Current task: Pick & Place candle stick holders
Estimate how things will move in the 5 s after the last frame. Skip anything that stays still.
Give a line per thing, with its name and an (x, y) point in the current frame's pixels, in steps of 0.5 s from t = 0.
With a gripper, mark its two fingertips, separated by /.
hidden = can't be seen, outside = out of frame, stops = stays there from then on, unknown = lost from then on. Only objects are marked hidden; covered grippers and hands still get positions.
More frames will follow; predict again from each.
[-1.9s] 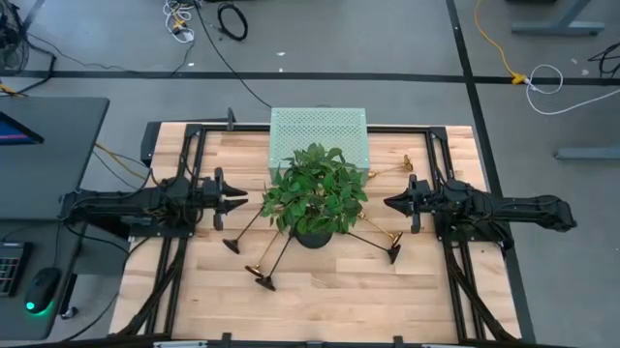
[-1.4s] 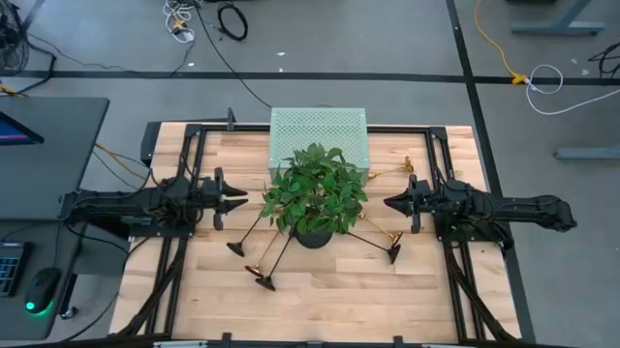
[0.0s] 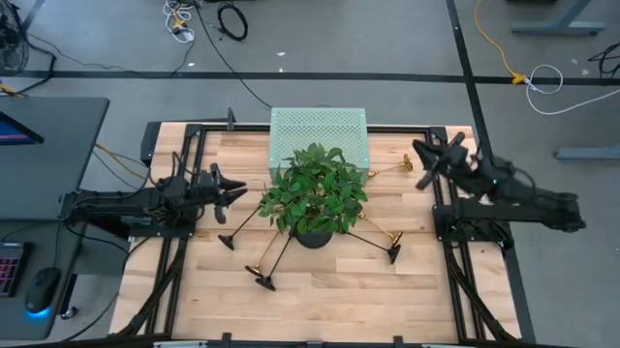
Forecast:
short gold candlestick holder: (391, 167) (391, 168) (391, 168) (391, 168) (391, 168) (391, 168) (392, 168) (393, 166) (393, 163) (394, 154) (395, 145)
robot's right gripper: (411, 142)/(413, 140) (406, 142)/(416, 128) (393, 163)/(397, 150) (395, 171)/(398, 158) (391, 173)/(395, 158) (392, 174)/(396, 160) (391, 174)/(394, 163) (392, 169)/(392, 169) (393, 172)/(393, 172) (397, 168)/(397, 168) (407, 153)/(407, 153)

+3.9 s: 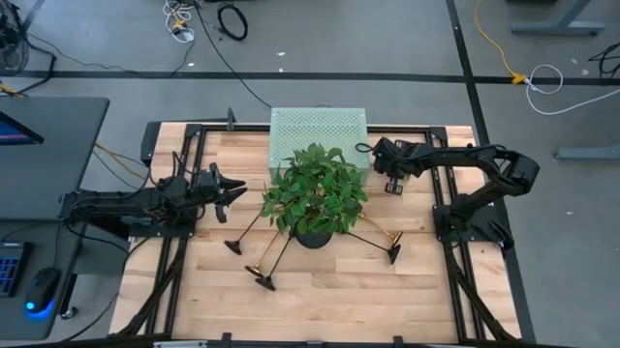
short gold candlestick holder: (393, 165) (394, 156) (395, 147) (386, 133) (369, 117) (359, 106) (354, 106) stops
robot's right gripper: (393, 172)/(393, 171) (397, 170)/(397, 170) (407, 156)/(407, 156) (387, 141)/(387, 141) (368, 115)/(368, 115) (356, 107)/(356, 107) (350, 108)/(350, 108) (348, 109)/(348, 109) (348, 109)/(349, 108) (348, 108)/(351, 106) (349, 111)/(354, 106)

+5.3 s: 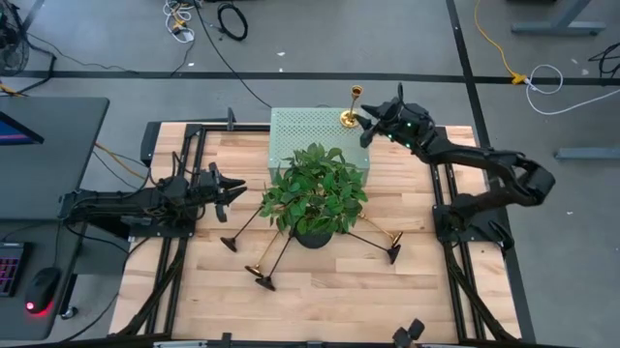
robot's right gripper: (353, 116)/(360, 108) (369, 154)/(375, 146) (380, 205)/(382, 197) (383, 221)/(386, 212) (379, 224)/(384, 214) (372, 228)/(377, 217) (369, 230)/(374, 219) (369, 228)/(374, 217) (370, 225)/(373, 219) (372, 223)/(372, 222) (368, 218)/(368, 217)

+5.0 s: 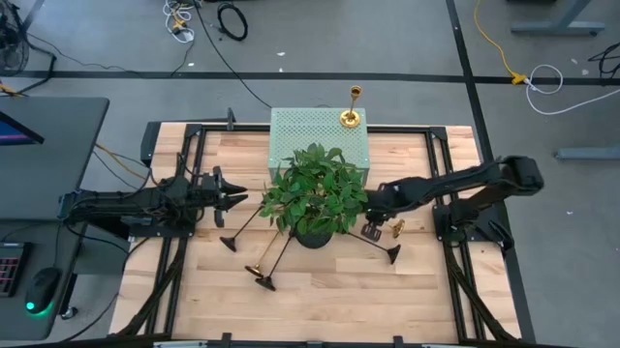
gold candlestick holder: (380, 218) (379, 192) (375, 167) (368, 149) (368, 142) (366, 135) (357, 132) (350, 128) stops
robot's right gripper: (368, 218)/(368, 217) (366, 187)/(366, 187) (366, 156)/(366, 156) (361, 138)/(361, 138) (366, 134)/(366, 133) (361, 128)/(361, 128) (355, 123)/(355, 123) (345, 121)/(345, 121) stops

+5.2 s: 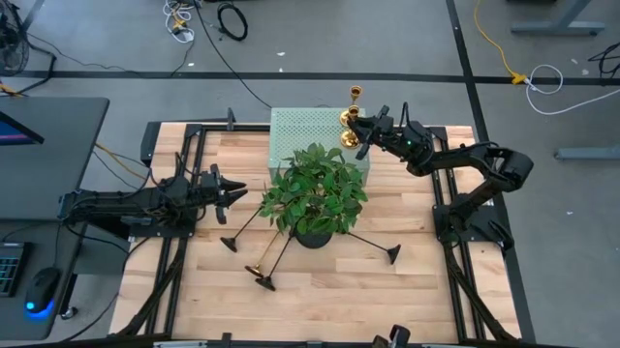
robot's right gripper: (345, 122)/(348, 118) (349, 119)/(352, 113) (357, 123)/(363, 114) (371, 157)/(376, 147) (377, 203)/(378, 194) (376, 232)/(379, 224) (369, 239)/(371, 231) (363, 241)/(365, 233) (358, 254)/(361, 246) stops

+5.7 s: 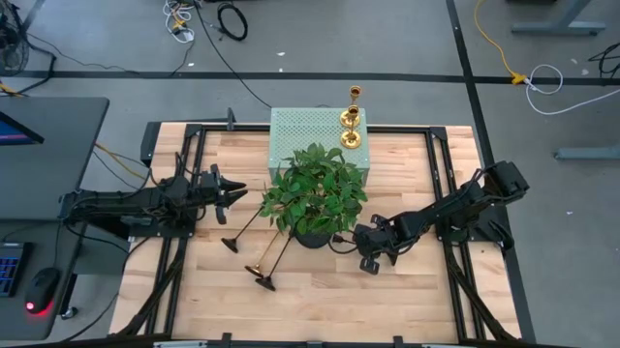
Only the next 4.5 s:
black candlestick holder: (367, 247) (371, 225) (373, 198) (365, 169) (353, 145) (342, 138) (328, 130) (322, 124) (324, 118) (325, 117)
robot's left gripper: (247, 185)/(248, 191) (247, 185)/(248, 190) (246, 180)/(247, 185) (238, 164)/(240, 169) (234, 150)/(236, 154) (250, 135)/(253, 140) (275, 118)/(277, 122) (285, 99)/(286, 104) (303, 99)/(303, 106) (316, 97)/(317, 110)
robot's right gripper: (361, 248)/(361, 248) (362, 227)/(362, 227) (366, 190)/(366, 190) (358, 163)/(358, 163) (345, 142)/(345, 142) (333, 136)/(333, 136) (321, 129)/(321, 129) (314, 124)/(314, 124) (317, 118)/(317, 118) (318, 116)/(318, 116)

